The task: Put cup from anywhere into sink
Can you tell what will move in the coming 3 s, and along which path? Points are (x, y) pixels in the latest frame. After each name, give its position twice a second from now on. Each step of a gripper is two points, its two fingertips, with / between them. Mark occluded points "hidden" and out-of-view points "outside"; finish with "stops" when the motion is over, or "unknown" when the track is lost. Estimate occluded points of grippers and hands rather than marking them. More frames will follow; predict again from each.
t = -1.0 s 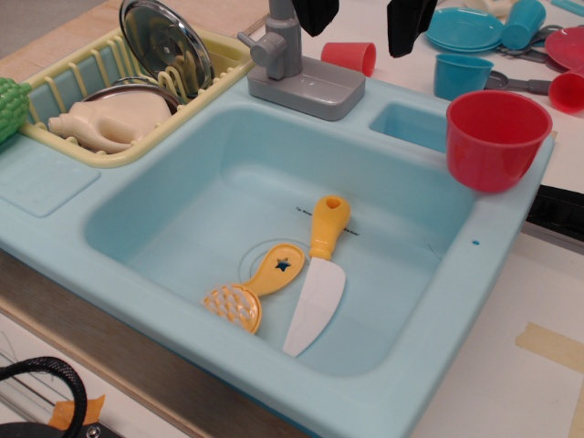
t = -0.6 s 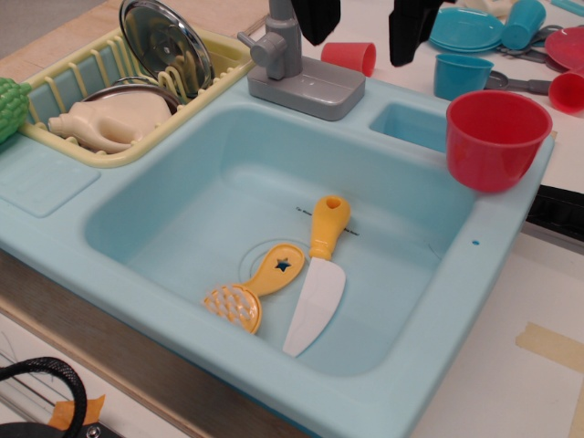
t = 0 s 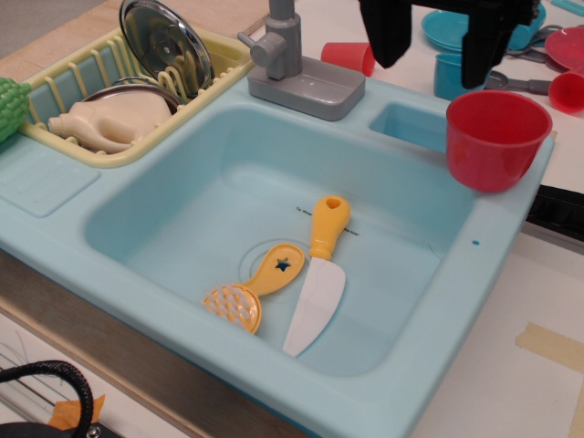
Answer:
red plastic cup: (495, 140) (495, 140) (495, 140) (468, 140) (440, 141) (352, 164) (282, 239)
black robot gripper: (386, 67)/(470, 88) (409, 99)/(489, 116) (416, 128)/(491, 141) (398, 136)/(447, 140) (381, 143)/(403, 140) (297, 167)/(320, 163) (246, 195)/(284, 200)

